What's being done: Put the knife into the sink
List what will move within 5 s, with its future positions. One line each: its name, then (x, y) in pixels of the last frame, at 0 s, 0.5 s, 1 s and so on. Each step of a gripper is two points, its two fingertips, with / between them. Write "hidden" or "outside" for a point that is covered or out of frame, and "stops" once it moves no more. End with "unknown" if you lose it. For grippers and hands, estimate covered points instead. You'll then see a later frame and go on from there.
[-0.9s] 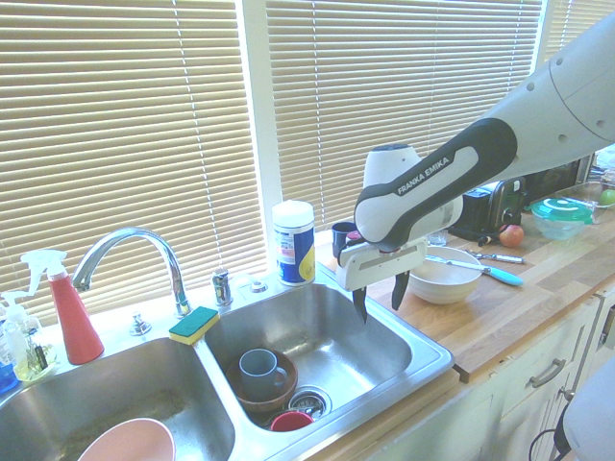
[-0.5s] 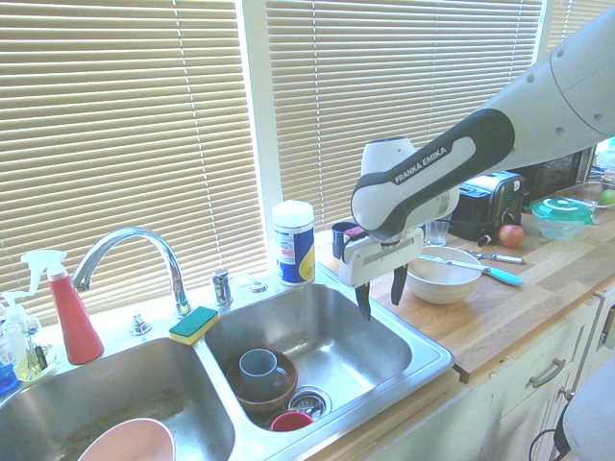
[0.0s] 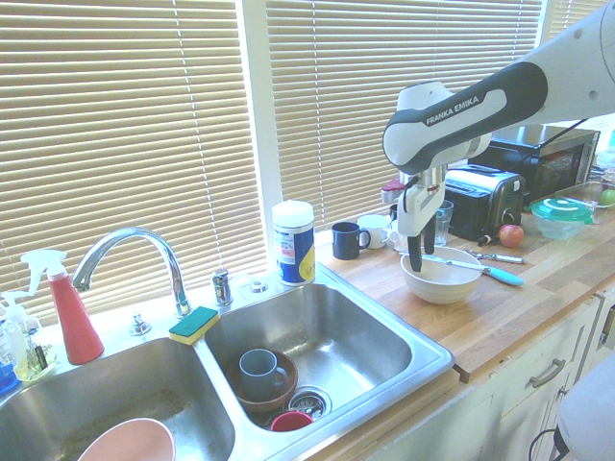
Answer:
silver table knife: (442, 260) (442, 260) (442, 260) (442, 260) (443, 260) (447, 260) (427, 251) (404, 242) (345, 298) (313, 348) (315, 377)
robot gripper: (416, 272)/(430, 254) (436, 272)/(452, 256) (456, 273)/(474, 259) (455, 274)/(470, 262) (455, 276)/(467, 266) (460, 276)/(467, 271) (434, 265)/(441, 261) (405, 254)/(414, 250) (345, 311)/(354, 307) (313, 361)/(322, 357) (313, 388)/(323, 384)

